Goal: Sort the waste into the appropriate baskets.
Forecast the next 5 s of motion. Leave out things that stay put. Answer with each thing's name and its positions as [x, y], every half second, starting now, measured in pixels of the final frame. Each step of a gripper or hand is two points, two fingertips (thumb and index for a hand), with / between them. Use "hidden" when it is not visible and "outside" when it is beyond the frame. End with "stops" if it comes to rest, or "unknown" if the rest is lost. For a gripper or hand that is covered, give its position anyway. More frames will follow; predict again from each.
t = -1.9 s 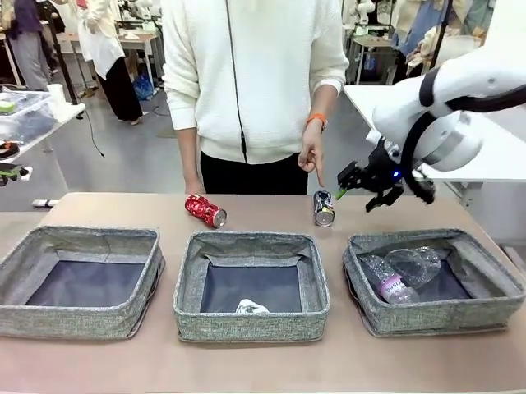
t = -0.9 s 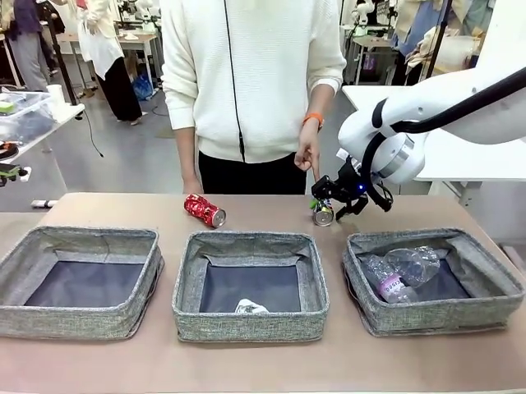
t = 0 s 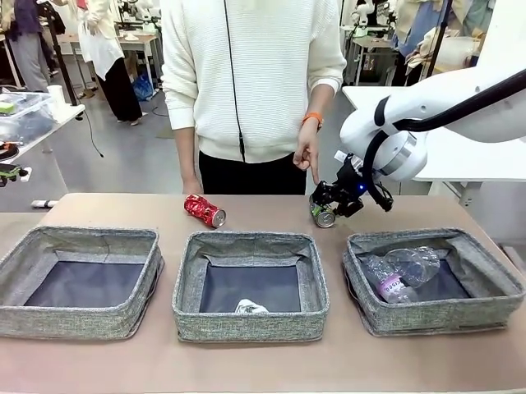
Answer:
black Pepsi can: [322, 210] [344, 203] [372, 194] [354, 218] [336, 221] [280, 169] [251, 96] [244, 64] [243, 52] stops
hand on the left: [201, 201]/[194, 211] [200, 201]/[193, 211] [198, 202]/[191, 212] [183, 203]/[176, 214] [177, 204]/[170, 214] [180, 204]/[173, 214] [192, 204]/[185, 213] [200, 203]/[193, 213] [205, 203]/[198, 213] [207, 201]/[200, 211] [209, 200]/[202, 210]
hand on the right: [297, 163]/[316, 184] [294, 175]/[307, 188] [290, 190]/[294, 195] [279, 201]/[287, 211] [275, 203]/[282, 213] [278, 203]/[285, 213] [286, 202]/[294, 212] [294, 203]/[301, 213] [299, 204]/[306, 213] stops
robot's right gripper: [322, 217]/[319, 216] [330, 218]/[318, 212] [380, 210]/[362, 199] [361, 239]/[337, 232] [358, 237]/[334, 231] [292, 185]/[264, 185] [267, 104]/[235, 106] [264, 65]/[231, 66] stops

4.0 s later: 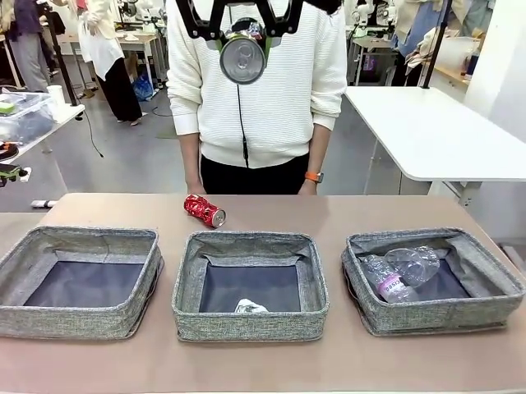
black Pepsi can: [243, 52] [244, 52] [244, 52] [244, 52] [244, 52] [244, 52] [244, 52] [173, 116] [140, 157] [79, 200] [77, 213]
hand on the left: [205, 203]/[198, 213] [207, 201]/[200, 211] [209, 200]/[202, 210] [201, 197]/[190, 208] [180, 193]/[159, 206] [159, 189]/[127, 204] [153, 190]/[120, 206] stops
robot's left gripper: [10, 112]/[15, 169] [10, 112]/[15, 169] [10, 112]/[15, 169] [10, 112]/[15, 169] [10, 112]/[15, 169] [10, 112]/[15, 169] [10, 112]/[15, 169] outside outside outside outside
robot's right gripper: [262, 67]/[230, 68] [262, 67]/[230, 68] [262, 67]/[230, 68] [262, 67]/[230, 68] [262, 67]/[230, 68] [262, 67]/[230, 68] [262, 67]/[230, 68] [196, 108]/[168, 110] [144, 168]/[119, 173] [81, 209]/[57, 216] [98, 222]/[80, 233]

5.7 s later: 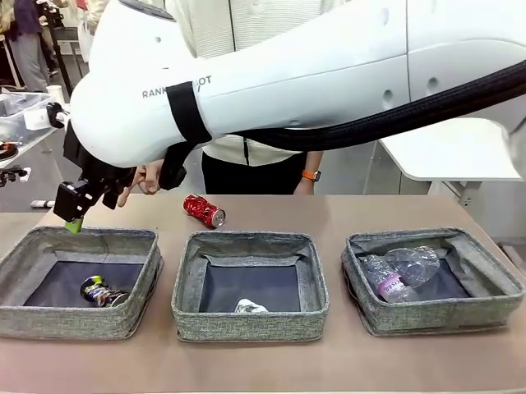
hand on the left: [151, 190]/[119, 206] [155, 185]/[131, 198] [194, 192]/[185, 195] [185, 203]/[177, 212] [187, 203]/[179, 213] [199, 203]/[191, 213] [211, 201]/[204, 211] [215, 199]/[208, 209] [217, 199]/[210, 209] [221, 196]/[213, 205] [224, 173]/[217, 188]
hand on the right: [295, 202]/[302, 212] [289, 202]/[296, 212] [275, 202]/[283, 212] [272, 202]/[280, 212] [275, 202]/[283, 212] [286, 202]/[294, 212] [300, 202]/[306, 212] stops
robot's left gripper: outside outside outside outside outside [11, 154]/[21, 219] [16, 149]/[33, 213] stops
robot's right gripper: [107, 207]/[70, 227] [109, 202]/[69, 224] [112, 185]/[67, 202] [250, 110]/[189, 107] [311, 128]/[248, 125] [390, 108]/[355, 66] outside outside outside stops

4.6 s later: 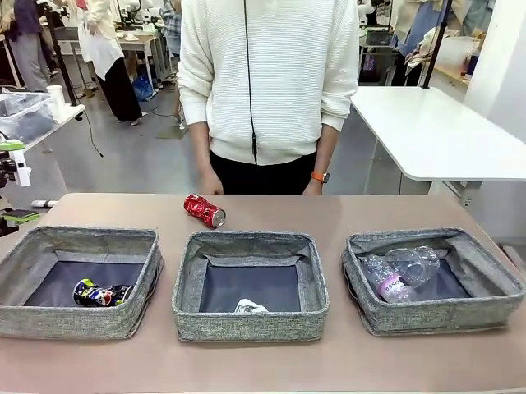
hand on the left: [222, 195]/[215, 204] [225, 167]/[217, 184] [223, 162]/[215, 180] [220, 163]/[210, 181] [219, 164]/[209, 181] stops
robot's left gripper: [17, 151]/[32, 216] [17, 151]/[32, 216] [17, 151]/[32, 216] [71, 183]/[69, 231] [153, 240]/[132, 257] [171, 215]/[143, 237] [219, 181]/[190, 207] [215, 193]/[186, 215] [203, 195]/[172, 211] [209, 196]/[181, 213] [214, 199]/[188, 216]

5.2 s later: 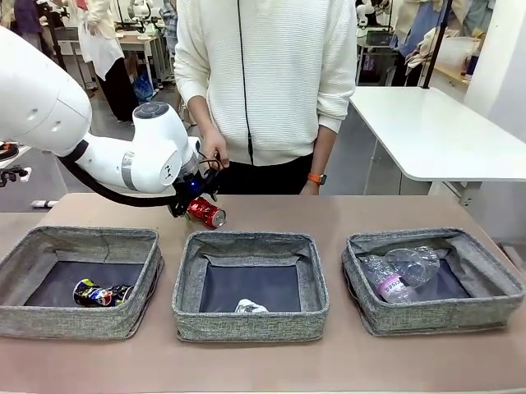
crushed red can: [205, 211] [205, 211] [203, 213] [190, 201] [169, 184] [159, 191] [172, 175] [238, 98] [278, 55] [280, 62] [280, 63]
hand on the left: [217, 167]/[208, 184] [217, 166]/[208, 184] [217, 166]/[208, 184] [216, 168]/[211, 184] [211, 177]/[209, 189] [197, 190]/[192, 201] [188, 198]/[181, 208] [191, 200]/[184, 210] [196, 201]/[189, 211] [206, 202]/[199, 212] [214, 199]/[206, 207]
hand on the right: [300, 204]/[307, 213] [300, 204]/[307, 213] [299, 204]/[306, 213] [296, 203]/[303, 213] [290, 202]/[297, 212] [281, 201]/[288, 211] [276, 200]/[283, 210] [280, 200]/[287, 210] [286, 200]/[293, 210] [295, 203]/[302, 213] [299, 204]/[306, 214]
robot's left gripper: [213, 200]/[187, 216] [204, 210]/[197, 214] [203, 211]/[193, 217] [200, 208]/[190, 214] [164, 181]/[149, 187] [161, 189]/[145, 196] [191, 168]/[174, 174] [272, 76]/[252, 83] [298, 71]/[277, 78] stops

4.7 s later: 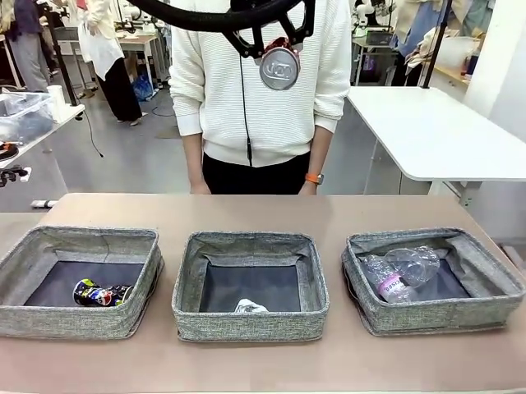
crushed red can: [279, 63] [280, 63] [280, 63] [280, 63] [280, 63] [263, 71] [89, 164] [60, 205] [68, 222] [57, 249] [62, 256]
hand on the left: [210, 202]/[203, 212] [216, 196]/[208, 204] [214, 192]/[203, 199] [178, 189]/[153, 202] [157, 188]/[124, 205] stops
robot's left gripper: [298, 72]/[278, 78] [298, 72]/[278, 78] [298, 72]/[278, 78] [298, 72]/[278, 78] [298, 72]/[278, 78] [282, 79]/[261, 85] [108, 147]/[88, 152] [70, 219]/[50, 225] [87, 216]/[68, 222] [71, 248]/[52, 253] [83, 240]/[36, 252]

